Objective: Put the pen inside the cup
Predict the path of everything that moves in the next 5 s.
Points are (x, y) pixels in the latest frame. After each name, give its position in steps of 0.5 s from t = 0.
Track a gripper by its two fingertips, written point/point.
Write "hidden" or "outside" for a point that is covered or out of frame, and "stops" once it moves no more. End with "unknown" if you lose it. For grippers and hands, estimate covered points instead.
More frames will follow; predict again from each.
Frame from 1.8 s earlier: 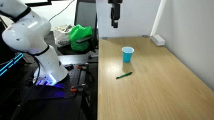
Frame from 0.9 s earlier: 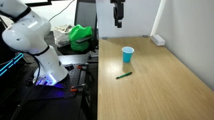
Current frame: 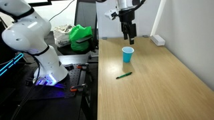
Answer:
gripper: (132, 44)/(127, 39) (133, 55)/(126, 49) (131, 64)/(125, 57) (129, 71)/(123, 63) (129, 74)/(123, 66) (129, 76)/(123, 68) (130, 77)/(125, 69) (132, 79)/(126, 71) (131, 78)/(127, 73) (130, 76)/(129, 74) (131, 75)/(130, 74)

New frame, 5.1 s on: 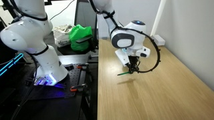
green pen: (126, 73) (127, 63) (129, 54) (131, 45) (132, 38) (130, 34) (130, 33) (127, 32) (124, 31) (124, 32) (127, 33)
gripper: (131, 73)/(130, 72) (133, 63)/(132, 62) (135, 53)/(134, 52) (138, 44)/(137, 43) (137, 36)/(137, 36) (135, 32)/(135, 31) (135, 31)/(135, 31) (131, 30)/(132, 30) (127, 29)/(128, 29) (127, 30)/(128, 30) (130, 31)/(131, 31)

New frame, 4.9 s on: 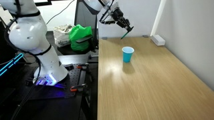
green pen: (127, 33) (127, 35) (129, 39) (131, 41) (133, 43) (134, 45) (133, 46) (133, 47) (132, 48) (132, 49) (131, 50)
gripper: (130, 31)/(131, 31) (129, 32)/(130, 32) (130, 37)/(132, 37) (133, 40)/(134, 40) (135, 41)/(136, 41) (135, 44)/(137, 44) (135, 44)/(136, 44) (135, 45)/(136, 44) (134, 46)/(135, 45) (133, 47)/(135, 47) (133, 48)/(134, 48)

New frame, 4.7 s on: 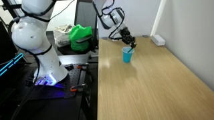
green pen: (131, 49) (131, 50) (131, 51) (128, 56) stops
gripper: (133, 48)/(134, 47) (132, 49)/(134, 48) (132, 49)/(134, 49) (130, 49)/(135, 48) (128, 48)/(136, 46) (128, 46)/(136, 45) (129, 45)/(137, 43) (133, 46)/(139, 42) (135, 46)/(139, 40) (134, 46)/(137, 39) (134, 46)/(136, 39)

